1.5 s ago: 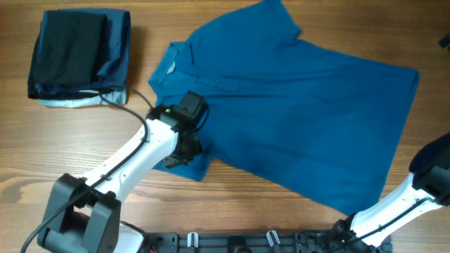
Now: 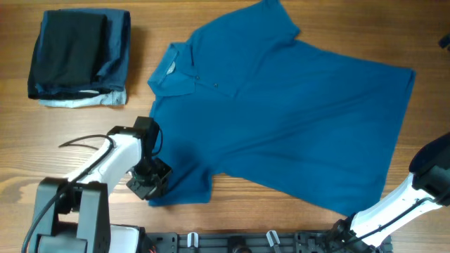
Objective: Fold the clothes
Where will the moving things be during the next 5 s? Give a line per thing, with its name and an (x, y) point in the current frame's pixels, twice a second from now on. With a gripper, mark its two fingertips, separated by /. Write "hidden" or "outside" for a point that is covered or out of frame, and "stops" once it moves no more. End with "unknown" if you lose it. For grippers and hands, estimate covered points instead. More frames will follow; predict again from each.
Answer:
robot's left gripper: (161, 197)/(163, 195) (156, 90)/(166, 83) (155, 84)/(167, 77) (156, 75)/(168, 68) (156, 55)/(167, 49) (155, 56)/(168, 49) (154, 55)/(166, 48) (183, 31)/(189, 30) (230, 24)/(230, 24) (220, 37)/(220, 37) (202, 35)/(202, 35)
robot's right gripper: (446, 37)/outside (446, 37)/outside (395, 83)/(400, 90) (386, 160)/(386, 160) (375, 167)/(375, 167) (375, 188)/(375, 189) (395, 178)/(395, 178) (433, 140)/(434, 143) (436, 112)/outside outside outside

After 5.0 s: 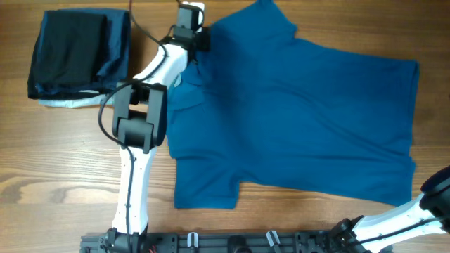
blue polo shirt: (285, 113) (279, 110) (273, 108) (269, 106) stops
robot's left gripper: (202, 35)/(202, 35) (176, 30)/(178, 30) outside (107, 36)/(139, 14) stops
robot's right gripper: outside outside outside outside (367, 41)/(367, 41) (375, 62)/(375, 63) (376, 62)/(376, 62) (386, 52)/(387, 52) (404, 26)/(419, 31) (428, 5)/outside (412, 41)/outside

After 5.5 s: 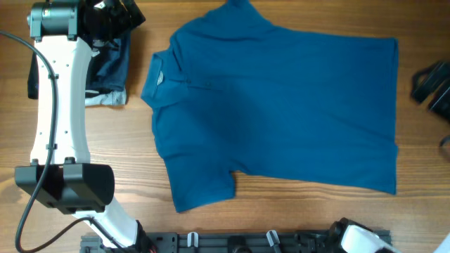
robot's left gripper: (107, 36)/(139, 14) (107, 36)/(139, 15) (107, 36)/(139, 15) (107, 36)/(139, 15) (107, 36)/(139, 15) (107, 36)/(139, 15) (107, 36)/(139, 15) (125, 91)/(143, 80) (159, 173)/(183, 161) (170, 209)/(186, 198) (181, 206)/(181, 206)
robot's right gripper: (416, 74)/outside (387, 142)/(409, 173) (392, 168)/(403, 194) (387, 181)/(392, 199) (383, 175)/(391, 198) (387, 185)/(388, 189) stops

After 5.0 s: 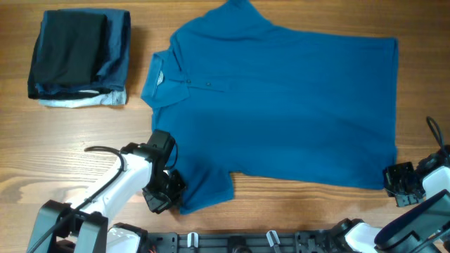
blue polo shirt: (271, 104) (274, 97) (276, 90) (275, 85) (274, 80) (274, 76) (273, 75) stops
robot's left gripper: (181, 206)/(181, 206) (175, 169)/(175, 169) (171, 107)/(171, 107) (177, 79)/(177, 79) (184, 67)/(184, 67) (188, 67)/(188, 67) (187, 59)/(187, 59) (179, 58)/(179, 58) (175, 58)/(175, 58) (171, 58)/(171, 58) (176, 60)/(176, 60)
robot's right gripper: (386, 186)/(386, 186) (389, 171)/(389, 172) (396, 156)/(396, 157) (398, 125)/(398, 126) (388, 118)/(388, 118) (388, 113)/(389, 113) (391, 103)/(391, 103) (388, 103)/(388, 104) (396, 98)/(396, 98) (400, 96)/(400, 96) (391, 94)/(392, 95)

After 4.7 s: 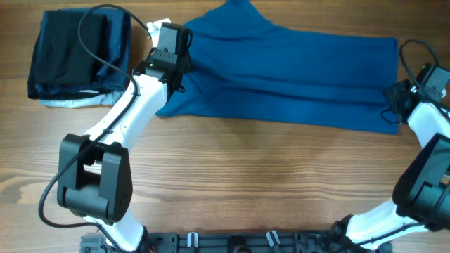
robot's left gripper: (172, 55)/(172, 55) (169, 60)/(186, 56) (144, 28)/(177, 14) (119, 52)/(150, 33) stops
robot's right gripper: (396, 97)/(396, 98) (386, 84)/(395, 98) (378, 64)/(406, 78) (264, 84)/(291, 72) (229, 96)/(245, 71) (230, 89)/(244, 67) (232, 80)/(239, 71) (242, 65)/(251, 55) (209, 96)/(218, 76) (208, 94)/(216, 75) (212, 78)/(212, 78)

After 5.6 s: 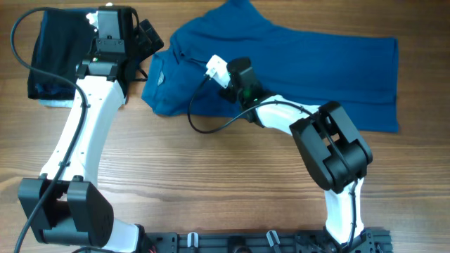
robot's right gripper: (224, 73)/(224, 72) (226, 60)/(227, 59) (238, 43)/(250, 32) (244, 52)/(271, 37) (252, 88)/(252, 88) (249, 89)/(249, 89) (251, 91)/(252, 91) (256, 75)/(256, 75) (272, 69)/(273, 69) (269, 101)/(269, 101) (282, 62)/(289, 63)

